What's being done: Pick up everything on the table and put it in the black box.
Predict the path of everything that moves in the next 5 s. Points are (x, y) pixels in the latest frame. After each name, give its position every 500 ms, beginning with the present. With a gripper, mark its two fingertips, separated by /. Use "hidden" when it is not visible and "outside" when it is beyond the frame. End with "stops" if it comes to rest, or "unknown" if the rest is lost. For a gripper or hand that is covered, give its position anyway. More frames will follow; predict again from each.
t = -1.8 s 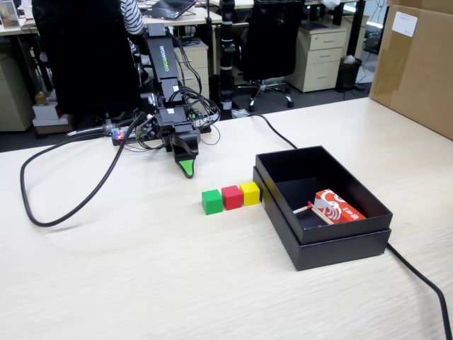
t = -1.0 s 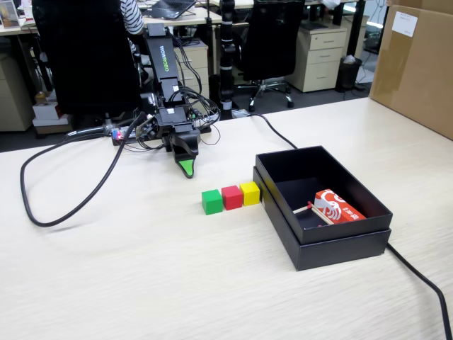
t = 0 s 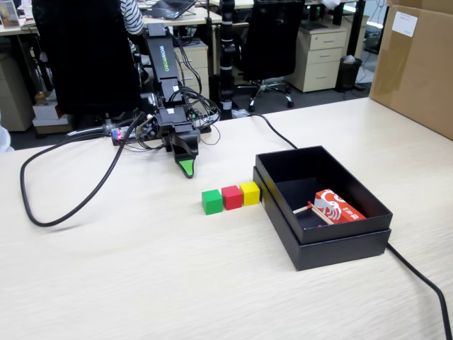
yellow cube: (250, 193) (250, 193) (250, 193) (250, 193) (250, 193) (250, 193) (250, 193) (255, 191) (274, 188) (293, 184) (298, 187)
black robot gripper: (190, 177)/(194, 157) (194, 175)/(201, 159) (200, 167)/(210, 157) (218, 147)/(228, 148) (233, 162)/(246, 172) (240, 180)/(251, 195) (242, 191)/(249, 205) (246, 192)/(253, 205) (265, 189)/(273, 201) (283, 186)/(294, 196) (288, 188)/(301, 199)

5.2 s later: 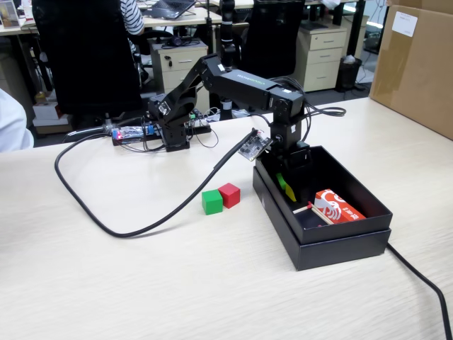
red cube: (229, 195) (229, 195) (229, 195) (229, 196) (235, 191) (261, 169) (288, 169) (298, 171) stops
black robot gripper: (286, 190)/(300, 202) (261, 140)/(282, 135) (220, 171)/(241, 183) (219, 189)/(237, 206) (228, 190)/(241, 203) (253, 166)/(269, 177) (280, 164)/(299, 175) (288, 166)/(313, 172) (264, 170)/(289, 173) (214, 172)/(228, 179) (205, 181)/(215, 191)

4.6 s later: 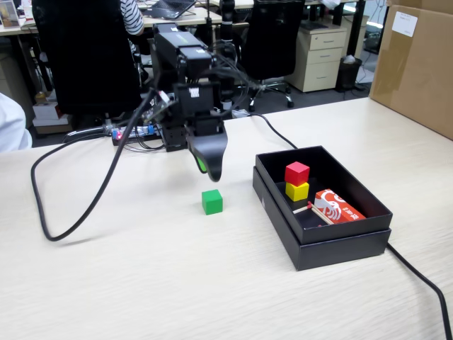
green cube: (212, 202) (212, 202) (212, 202) (233, 181) (285, 128) (292, 186) (290, 196) stops
black robot gripper: (204, 173)/(215, 181) (205, 183)/(215, 194) (207, 194)/(214, 207) (228, 183)/(237, 192) (277, 138)/(294, 135) (285, 186)/(299, 196) (282, 191)/(298, 203) (241, 159)/(256, 158) (209, 150)/(216, 139) (199, 162)/(205, 147) (190, 175)/(195, 156)

